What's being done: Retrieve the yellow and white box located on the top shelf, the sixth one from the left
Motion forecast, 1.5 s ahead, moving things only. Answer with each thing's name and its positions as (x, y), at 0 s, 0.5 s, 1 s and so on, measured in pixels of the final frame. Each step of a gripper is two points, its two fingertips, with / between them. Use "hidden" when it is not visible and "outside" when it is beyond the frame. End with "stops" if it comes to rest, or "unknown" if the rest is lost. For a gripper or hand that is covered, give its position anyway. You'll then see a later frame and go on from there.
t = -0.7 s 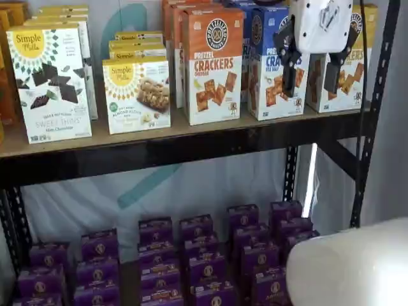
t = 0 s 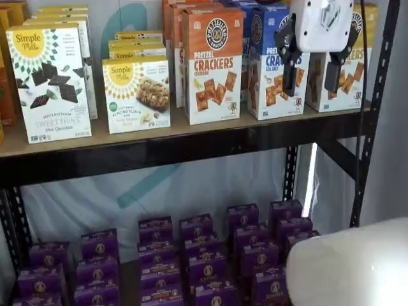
black two-finger gripper: (289, 96)/(331, 92) (298, 91)/(337, 86) (317, 78)/(348, 74) (330, 66)/(358, 62)

